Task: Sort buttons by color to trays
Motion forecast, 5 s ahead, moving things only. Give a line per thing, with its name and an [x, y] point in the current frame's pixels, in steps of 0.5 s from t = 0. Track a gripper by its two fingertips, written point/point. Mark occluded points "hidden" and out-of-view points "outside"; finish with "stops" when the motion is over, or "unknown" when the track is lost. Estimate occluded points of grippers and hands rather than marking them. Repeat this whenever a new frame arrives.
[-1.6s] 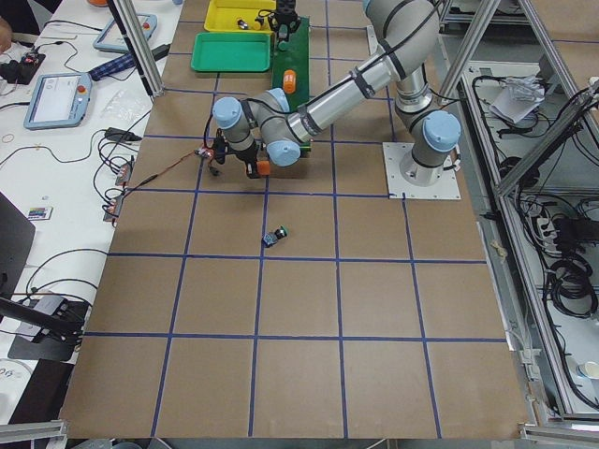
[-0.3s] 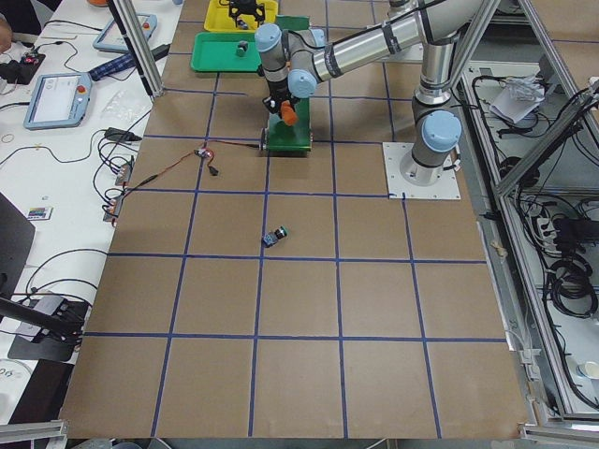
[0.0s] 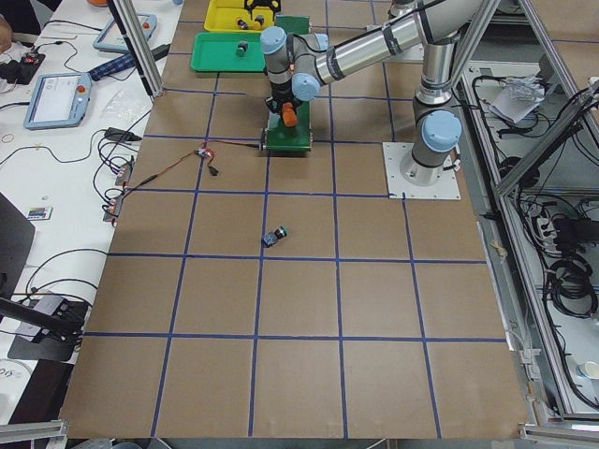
orange cylinder: [289, 115] [289, 112] [288, 109] [288, 106] [288, 102] [288, 99] [288, 96] [288, 93] [288, 89] [289, 87] [289, 84]
orange cylinder: hidden hidden [290, 63] [290, 62] [290, 60] [290, 57] [290, 55] [290, 51] [290, 48] [290, 45] [290, 42]
green push button: [274, 237] [274, 237] [274, 237] [274, 237] [274, 237] [274, 237] [273, 235] [272, 233] [271, 231] [273, 200] [275, 162]
robot's left gripper: [283, 118]/[294, 115] [277, 114]/[297, 110] [259, 129]/[284, 124] [257, 173]/[278, 158] [259, 216]/[270, 194] [272, 243]/[274, 219] [278, 250]/[276, 226] [277, 248]/[275, 230] [273, 241]/[272, 229] [268, 215]/[271, 203] [269, 171]/[278, 164]
robot's right gripper: [272, 22]/[252, 21] [297, 27]/[278, 26] [300, 31]/[281, 30] [300, 32]/[281, 30] [298, 31]/[279, 30] [295, 29]/[276, 27] [296, 29]/[276, 28] [299, 31]/[280, 31] stops

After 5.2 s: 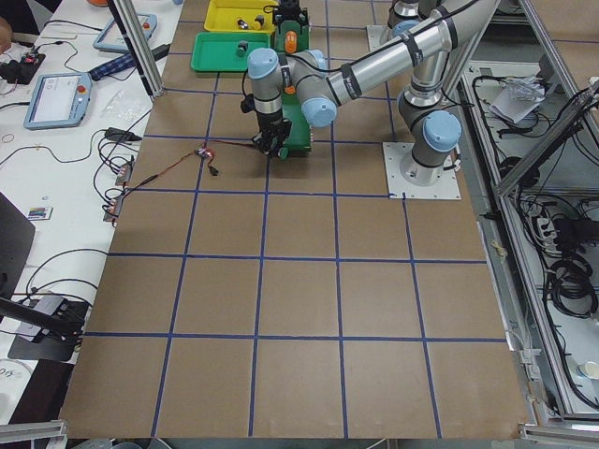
orange cylinder: [289, 83] [290, 80] [290, 78] hidden hidden hidden hidden hidden [289, 58] [290, 56] [290, 53]
green push button: [276, 148] [275, 132] [277, 122] [286, 119] [290, 117] [289, 114] [289, 111] [290, 107] [290, 104] [290, 100] [290, 96]
robot's left gripper: [270, 158]/[280, 151] [269, 133]/[280, 131] [271, 120]/[282, 122] [282, 119]/[293, 120] [276, 116]/[298, 118] [273, 116]/[296, 112] [283, 110]/[298, 96] [291, 81]/[299, 63] [298, 72]/[300, 53] [294, 72]/[294, 52] [284, 71]/[283, 52]

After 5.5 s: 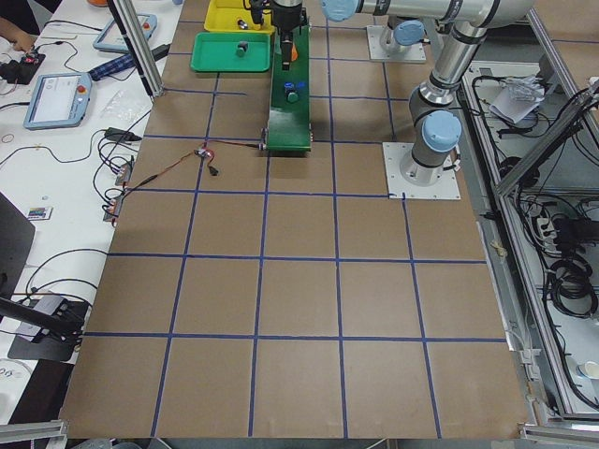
green push button: [290, 93] [290, 89] [291, 86] [291, 82] [291, 79] [291, 75] [291, 72] [291, 69] [292, 66] [292, 63] [292, 60]

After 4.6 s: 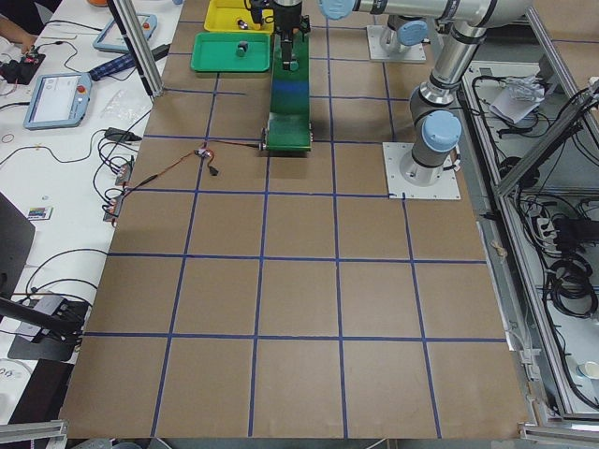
green push button: [292, 62] [292, 59] [292, 56] [285, 54] [273, 51] [260, 49] [255, 48] stops
robot's right gripper: [302, 42]/[283, 43] [302, 48]/[282, 49] [300, 52]/[284, 53] [295, 52]/[286, 53] [272, 43]/[263, 41] [260, 39]/[251, 38] [266, 29]/[246, 25] [275, 10]/[258, 1] [282, 1]/outside outside outside

